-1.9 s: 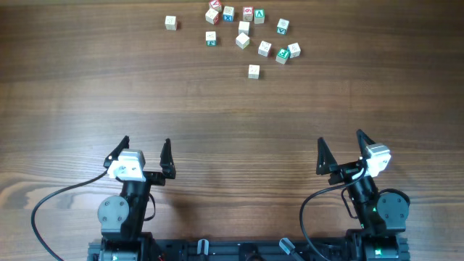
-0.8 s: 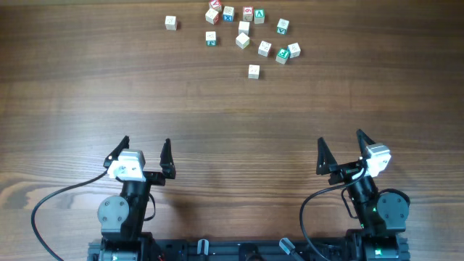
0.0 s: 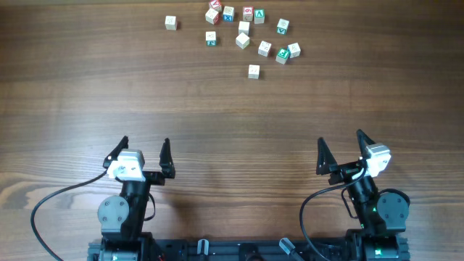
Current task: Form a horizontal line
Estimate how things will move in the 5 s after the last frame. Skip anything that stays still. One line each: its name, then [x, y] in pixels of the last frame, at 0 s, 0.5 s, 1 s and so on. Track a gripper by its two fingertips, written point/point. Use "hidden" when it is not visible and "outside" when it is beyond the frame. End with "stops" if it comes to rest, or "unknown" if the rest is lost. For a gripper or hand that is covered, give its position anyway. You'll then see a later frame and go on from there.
left gripper: [126, 136]/[167, 138] [123, 122]/[167, 127] [120, 109]/[166, 117] [113, 49]/[163, 55] [164, 5]/[205, 7] [220, 7]/[248, 9] [231, 34]/[251, 37] [233, 38]/[253, 41] [235, 39]/[254, 43] [237, 39]/[251, 42] [235, 41]/[247, 44]

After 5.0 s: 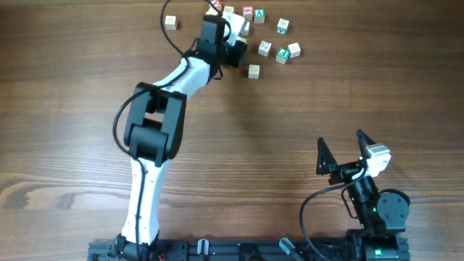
white letter block with blue side: [241, 42] hidden hidden hidden hidden hidden [301, 111] stops
left gripper: [235, 41]/[247, 44] [207, 26]/[221, 28] [173, 61]/[188, 62] [229, 83]/[242, 85] [286, 106]/[297, 108] [282, 106]/[293, 111] [278, 106]/[289, 113] [280, 107]/[289, 115] [289, 109]/[295, 116] [290, 109]/[296, 115] [293, 107]/[299, 114]

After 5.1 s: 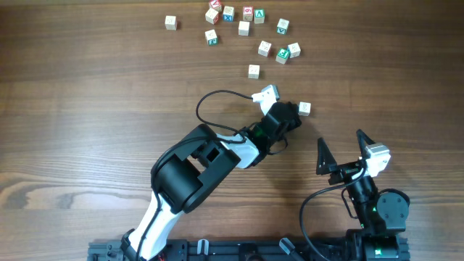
left gripper: [294, 106]/[299, 114] [295, 107]/[300, 114] [288, 106]/[294, 114] [250, 106]/[258, 112] [222, 108]/[231, 115] [203, 109]/[212, 120] [192, 110]/[201, 123] stops
right gripper: [320, 138]/[359, 130] [320, 138]/[359, 130] [320, 138]/[359, 130] [320, 138]/[359, 130] [318, 139]/[354, 130] [310, 147]/[333, 136] [304, 143]/[318, 131] [302, 94]/[309, 77] [295, 54]/[297, 35] [286, 43]/[289, 24] [289, 53]/[290, 37]

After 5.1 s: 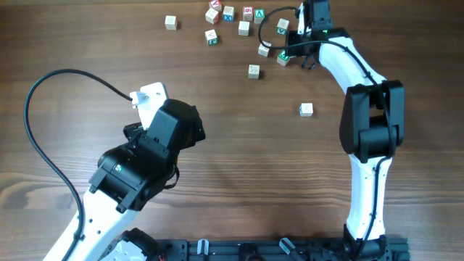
left gripper: [194, 109]/[202, 123] [194, 109]/[202, 123] [194, 109]/[202, 123] [194, 109]/[202, 123] [195, 108]/[204, 122] [197, 105]/[208, 121] [209, 96]/[224, 112] [227, 66]/[245, 77] [247, 23]/[266, 27] [255, 26]/[272, 28] [260, 40]/[274, 43]
right gripper: [289, 55]/[291, 39] [290, 57]/[291, 44] [357, 44]/[360, 25] [361, 87]/[365, 73] [341, 107]/[343, 93] [334, 114]/[335, 100] [330, 104]/[334, 86] [334, 97]/[343, 75] [347, 97]/[359, 73] [349, 98]/[362, 74] [349, 100]/[362, 76]

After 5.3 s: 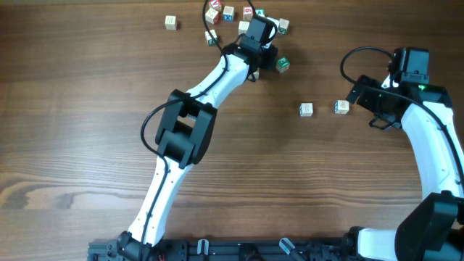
white letter block with blue side: [306, 109] [306, 109] [306, 109] [306, 109] [306, 109] [312, 112] [315, 112] [318, 112] [319, 112] [324, 111] [328, 111]
left gripper: [262, 49]/[276, 51] [272, 69]/[284, 73] [286, 98]/[298, 103] [290, 105]/[302, 111] [293, 107]/[304, 113] [298, 109]/[310, 116] [301, 110]/[312, 117] [303, 111]/[315, 118] [304, 111]/[316, 118] [309, 111]/[320, 119] [312, 111]/[323, 119]
right gripper: [349, 101]/[362, 77] [349, 102]/[362, 77] [350, 103]/[363, 78] [350, 104]/[364, 79] [351, 104]/[364, 79] [351, 105]/[364, 79] [357, 106]/[370, 82] [374, 108]/[384, 91] [363, 111]/[373, 92] [361, 110]/[371, 92] [358, 109]/[368, 91]

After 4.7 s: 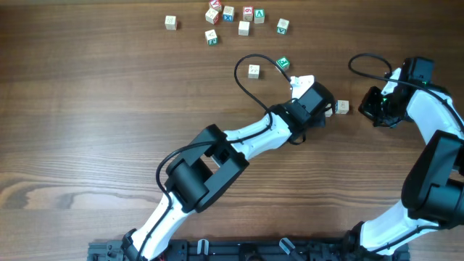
left gripper: [311, 111]/[322, 119] [313, 111]/[324, 119] [314, 111]/[325, 119] [315, 111]/[326, 119] [316, 112]/[327, 120] [319, 113]/[330, 122] [318, 113]/[329, 124] [318, 113]/[329, 125] [313, 113]/[325, 129] [309, 114]/[320, 132] [305, 114]/[315, 136]

